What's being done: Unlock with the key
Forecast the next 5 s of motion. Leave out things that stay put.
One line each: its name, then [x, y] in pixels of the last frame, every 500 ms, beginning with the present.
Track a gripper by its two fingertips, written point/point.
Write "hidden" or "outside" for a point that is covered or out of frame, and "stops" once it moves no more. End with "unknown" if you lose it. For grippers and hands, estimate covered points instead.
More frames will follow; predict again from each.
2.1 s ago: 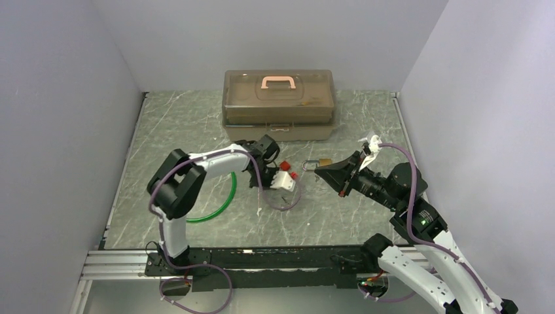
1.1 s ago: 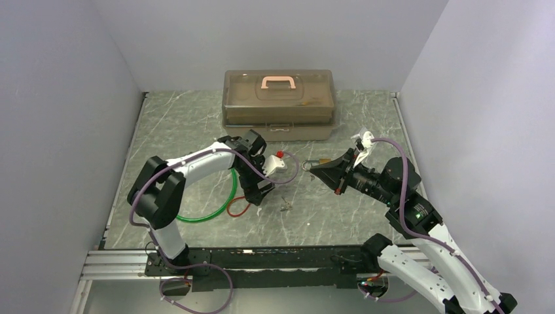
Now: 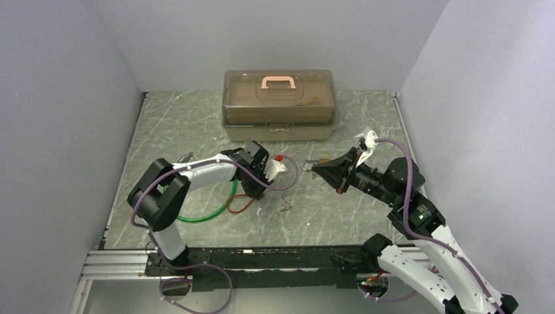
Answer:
red cable padlock: [242, 203] [229, 179] [226, 170] [229, 172] [230, 170] [229, 166] [228, 162] [227, 158] [226, 154] [225, 150] [224, 146]
small silver keys on a ring: [312, 173] [307, 167] [295, 174] [290, 174] [286, 174] [280, 174] [274, 173] [269, 173] [263, 172] [257, 172] [252, 171]
robot's left gripper: [257, 195]/[258, 197] [255, 172]/[254, 179] [238, 177]/[235, 186] [240, 182]/[237, 191] [241, 166]/[238, 173] [231, 157]/[229, 162] [238, 155]/[234, 160] stops
robot's right gripper: [312, 166]/[312, 166] [308, 162]/[308, 162] [293, 167]/[293, 167] [288, 170]/[288, 170] [281, 170]/[281, 170] [257, 182]/[257, 182] [252, 177]/[252, 176] [249, 171]/[249, 170] [248, 170]/[248, 170] [246, 168]/[246, 168] [245, 166]/[245, 166]

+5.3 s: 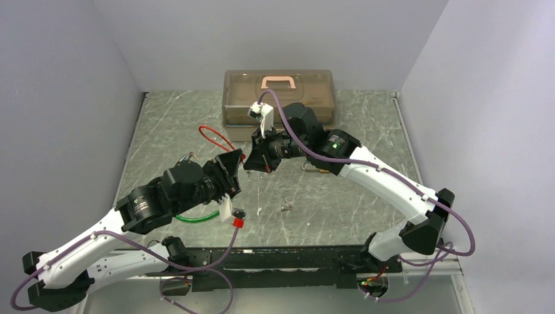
small silver keys on a ring: [248, 171] [248, 169] [248, 166] [248, 164] [248, 162] [248, 159] [248, 157] stops
robot's left gripper: [240, 153]/[236, 157] [238, 151]/[234, 155] [238, 150]/[234, 155] [237, 152]/[233, 157] [238, 153]/[234, 157] [239, 152]/[235, 156] [239, 149]/[236, 154] [239, 143]/[237, 149] [237, 136]/[237, 143] [236, 137]/[236, 145] [236, 140]/[236, 148]
robot's right gripper: [244, 166]/[245, 165] [242, 163]/[242, 163] [241, 162]/[241, 162] [241, 162]/[241, 162] [242, 164]/[242, 164] [243, 158]/[243, 158] [244, 154]/[244, 154] [246, 147]/[246, 147] stops

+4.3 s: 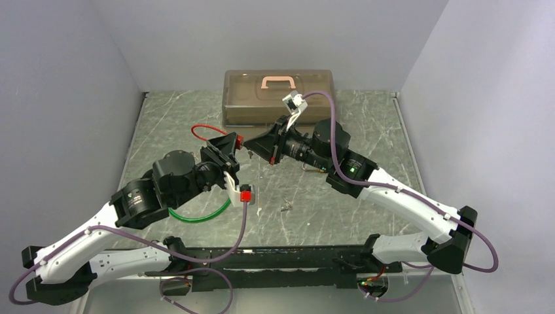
red cable padlock: [219, 136] [218, 139] [217, 142] [216, 140] [213, 138] [216, 135] [219, 132] [229, 134] [234, 134] [240, 129] [240, 126]
small silver keys on a ring: [248, 151] [247, 153] [246, 156] [244, 153] [243, 151] [245, 148] [248, 144] [256, 145] [258, 143] [256, 133] [252, 128]
robot's left gripper: [237, 137]/[237, 144] [236, 139]/[236, 147] [235, 144]/[235, 152] [235, 143]/[235, 151] [234, 139]/[234, 148] [233, 136]/[233, 145] [239, 132]/[239, 142] [246, 132]/[247, 143] [249, 133]/[250, 143] [247, 121]/[250, 132] [246, 123]/[250, 133]
robot's right gripper: [245, 141]/[245, 141] [243, 143]/[243, 143] [242, 147]/[242, 147] [242, 147]/[242, 146] [238, 143]/[238, 143] [237, 140]/[237, 140] [242, 135]/[242, 135] [252, 134]/[252, 134] [252, 134]/[253, 134] [249, 121]/[250, 121] [248, 121]/[249, 121]

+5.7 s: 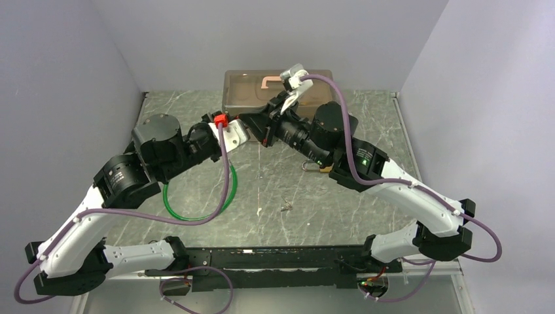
red cable padlock: [238, 122] hidden [251, 128] [250, 129] [248, 128] [245, 124] [245, 124] [244, 124] [246, 126] [259, 143] [261, 151]
small silver keys on a ring: [244, 121] hidden hidden hidden [241, 115] [237, 110] [237, 110] [237, 113] [239, 118] [251, 133] [256, 138]
robot's left gripper: [240, 119]/[246, 129] [240, 123]/[245, 132] [245, 128]/[250, 137] [245, 121]/[250, 130] [241, 116]/[247, 124] [238, 111]/[244, 120] [237, 111]/[244, 119] [236, 111]/[242, 119] [242, 120]/[247, 130] [248, 132]/[251, 150] [244, 131]/[250, 154]
robot's right gripper: [237, 117]/[238, 116] [229, 124]/[236, 119] [231, 130]/[242, 120] [244, 130]/[261, 115] [253, 155]/[266, 139] [249, 137]/[258, 127] [242, 137]/[248, 129] [244, 123]/[244, 123] [247, 131]/[247, 131] [257, 145]/[257, 144] [259, 146]/[259, 146]

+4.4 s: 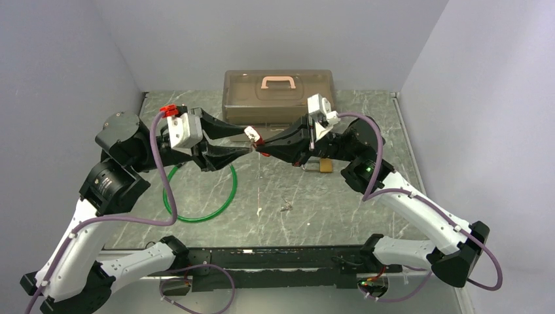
red cable padlock: [259, 142] [261, 150] [261, 157] [257, 161] [254, 165] [251, 167] [241, 156] [233, 150] [234, 155] [239, 158] [242, 160]
small silver keys on a ring: [251, 133] [255, 137] [260, 141] [261, 146] [257, 149] [251, 151] [242, 137] [237, 129] [240, 132] [243, 134] [244, 135]
robot's left gripper: [248, 132]/[252, 148] [245, 133]/[250, 156] [248, 136]/[250, 161] [252, 149]/[252, 157] [253, 149]/[251, 166] [253, 152]/[253, 160] [251, 145]/[251, 152] [231, 135]/[234, 140] [236, 138]/[240, 142] [243, 141]/[245, 145] [243, 144]/[245, 149]
robot's right gripper: [257, 145]/[257, 144] [259, 145]/[259, 144] [262, 161]/[262, 160] [260, 165]/[260, 165] [257, 167]/[257, 166] [253, 168]/[252, 168] [251, 167]/[246, 159] [273, 137]/[275, 108] [236, 152]/[245, 116] [238, 144]/[252, 108] [244, 142]/[257, 107]

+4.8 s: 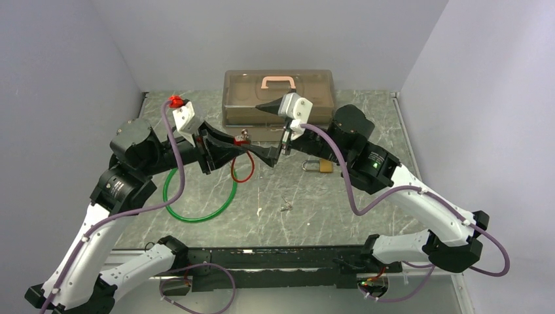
red cable padlock: [242, 160] [242, 161] [243, 163] [244, 169] [246, 176] [246, 178] [247, 178] [247, 178] [246, 179] [246, 183] [237, 181]
small silver keys on a ring: [245, 134] [244, 136] [244, 138] [247, 143] [249, 151] [250, 154] [250, 154] [249, 154] [249, 155] [248, 159] [252, 160]
robot's left gripper: [244, 143]/[246, 148] [242, 144]/[244, 149] [243, 147]/[245, 152] [245, 152]/[247, 158] [248, 160]/[249, 166] [249, 163]/[250, 168] [250, 162]/[250, 168] [250, 162]/[250, 168] [250, 163]/[250, 168] [249, 166]/[249, 171] [246, 166]/[246, 171]
robot's right gripper: [242, 143]/[256, 107] [246, 140]/[260, 106] [251, 138]/[261, 106] [264, 141]/[263, 106] [258, 122]/[258, 120] [261, 141]/[258, 132] [252, 152]/[249, 143] [250, 151]/[249, 149] [250, 151]/[250, 150] [248, 156]/[248, 156] [254, 158]/[253, 157]

